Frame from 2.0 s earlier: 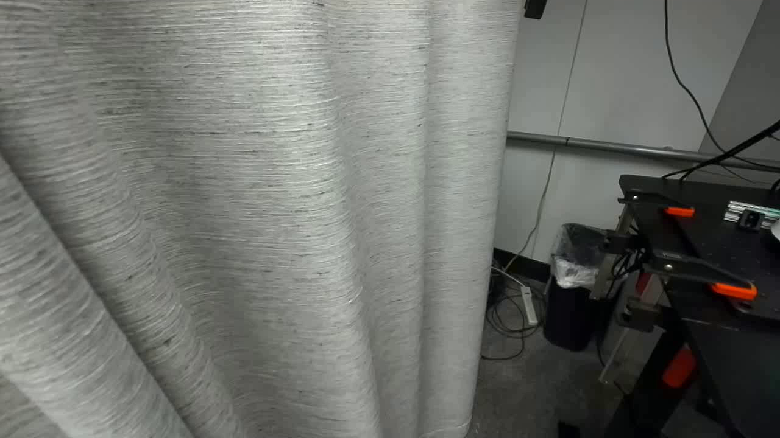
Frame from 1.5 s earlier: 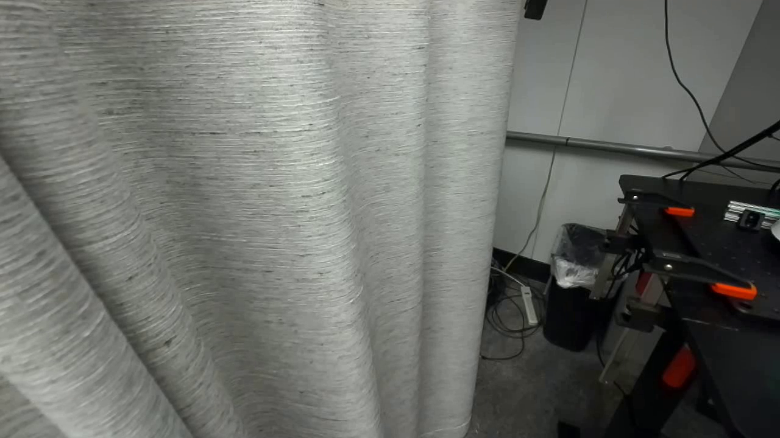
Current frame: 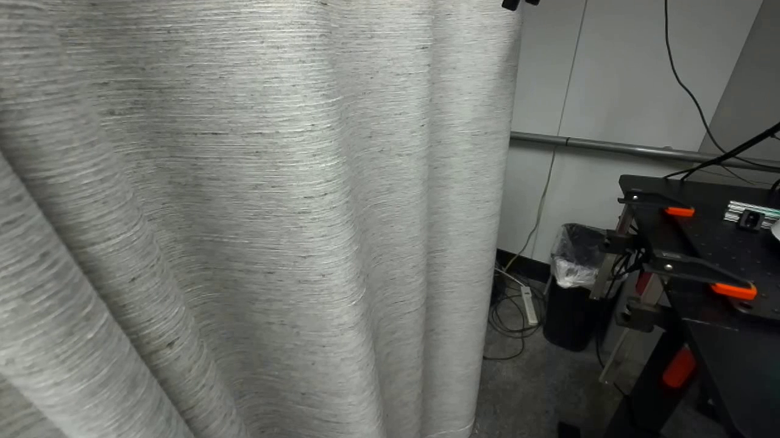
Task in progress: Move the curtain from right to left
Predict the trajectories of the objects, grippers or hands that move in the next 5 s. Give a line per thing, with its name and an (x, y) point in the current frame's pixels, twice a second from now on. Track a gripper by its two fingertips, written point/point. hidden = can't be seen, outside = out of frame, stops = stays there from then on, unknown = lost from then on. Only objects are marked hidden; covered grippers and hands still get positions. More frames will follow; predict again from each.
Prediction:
gray textured curtain: (251, 214) (251, 214) (251, 214) (251, 214) (250, 214) (245, 214) (238, 213) (229, 215) (219, 216) stops
black robot gripper: (509, 8)/(533, 4) (513, 1)/(526, 0) outside outside (506, 14)/(517, 11) (493, 22)/(498, 22) (481, 23)/(486, 23) outside outside outside outside

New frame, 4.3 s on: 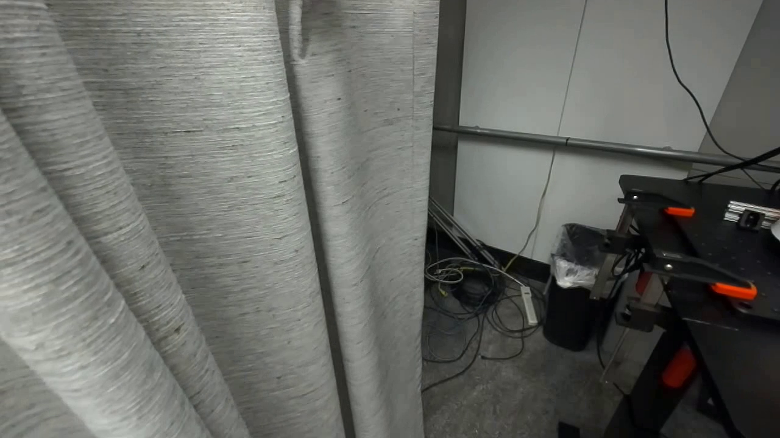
gray textured curtain: (214, 217) (214, 217) (214, 218) (213, 219) (184, 225) (156, 230) (132, 235) (136, 234) (139, 234) (140, 234) (134, 236)

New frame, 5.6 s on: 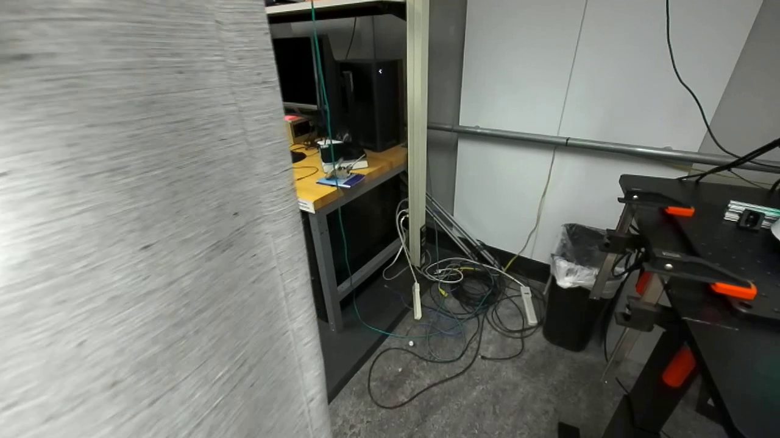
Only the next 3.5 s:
gray textured curtain: (150, 226) (188, 225) (208, 223) (197, 222) (190, 226) (206, 221) (202, 222) (188, 224)
black robot gripper: outside (188, 40)/(194, 35) (258, 35)/(263, 30) (392, 121)/(383, 133) (468, 130)/(451, 111) (481, 78)/(476, 68) (490, 35)/(502, 22) outside

